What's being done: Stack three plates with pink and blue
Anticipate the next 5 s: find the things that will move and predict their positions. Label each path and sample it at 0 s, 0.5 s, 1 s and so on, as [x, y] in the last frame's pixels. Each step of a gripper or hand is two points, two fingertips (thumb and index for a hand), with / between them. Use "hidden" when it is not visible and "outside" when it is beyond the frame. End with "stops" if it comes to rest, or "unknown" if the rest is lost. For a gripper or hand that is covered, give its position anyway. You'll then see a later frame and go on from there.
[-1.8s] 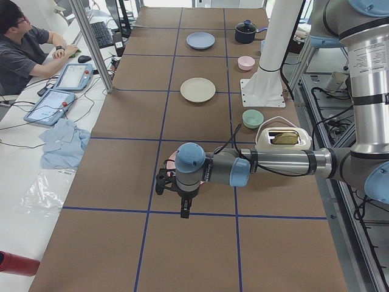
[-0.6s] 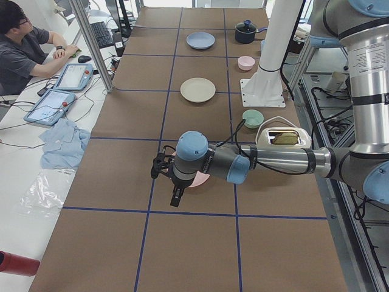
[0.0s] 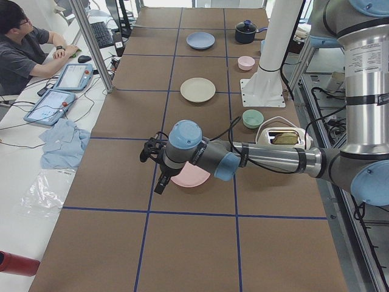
pink plate: [188, 169] [188, 168] [188, 167] [188, 166] [189, 164] [190, 162] [188, 136] [187, 112] [192, 98] [196, 87] [198, 89]
robot's left gripper: [140, 176]/[153, 159] [149, 182]/[161, 165] [166, 194]/[174, 176] [175, 192]/[181, 175] [181, 188]/[184, 178] [183, 181]/[183, 180] [183, 160]/[184, 160] [181, 124]/[181, 124] [189, 101]/[189, 100] [195, 97]/[195, 96] [196, 100]/[196, 95]
robot's right gripper: outside [184, 8]/[182, 4] [183, 12]/[181, 7] stops

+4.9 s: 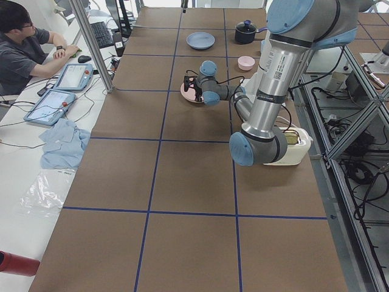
blue plate: [201, 41] [201, 41] [201, 41] [201, 41] [201, 41] [201, 41] [197, 46] [193, 52] [193, 61] [197, 74] [200, 83]
robot's left gripper: [196, 100]/[196, 96] [191, 103]/[192, 91] [174, 113]/[181, 101] [157, 134]/[169, 123] [157, 138]/[171, 128] stops
robot's right gripper: [184, 13]/[182, 8] [185, 16]/[183, 12] [193, 29]/[192, 24] [201, 32]/[199, 28] [202, 34]/[201, 32] [202, 36]/[202, 34] [199, 36]/[199, 36] [190, 38]/[190, 38] [192, 54]/[192, 53] [198, 67]/[198, 67] [198, 71]/[198, 71]

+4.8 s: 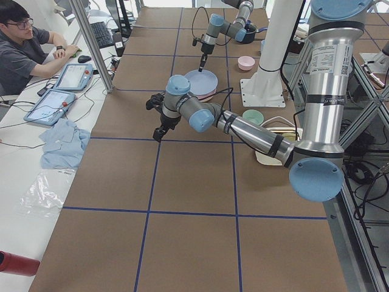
hand on the left: [53, 57]/[58, 59] [53, 57]/[58, 59] [53, 57]/[58, 59] [53, 57]/[58, 59] [53, 57]/[58, 59] [53, 57]/[58, 59] [49, 49]/[52, 56] [47, 47]/[48, 55] [47, 51]/[48, 57] stops
robot's left gripper: [159, 140]/[171, 129] [159, 141]/[171, 130] [158, 142]/[171, 131] [156, 153]/[169, 140] [154, 177]/[169, 164] [164, 213]/[175, 194] [181, 219]/[188, 197] [179, 214]/[187, 192] stops
robot's right gripper: [199, 70]/[199, 70] [196, 72]/[197, 70] [184, 57]/[185, 52] [177, 25]/[174, 19] [188, 7]/[185, 2] [198, 4]/outside [200, 6]/[198, 1] [202, 6]/[200, 2] [204, 5]/[203, 1] [202, 4]/outside [199, 3]/outside

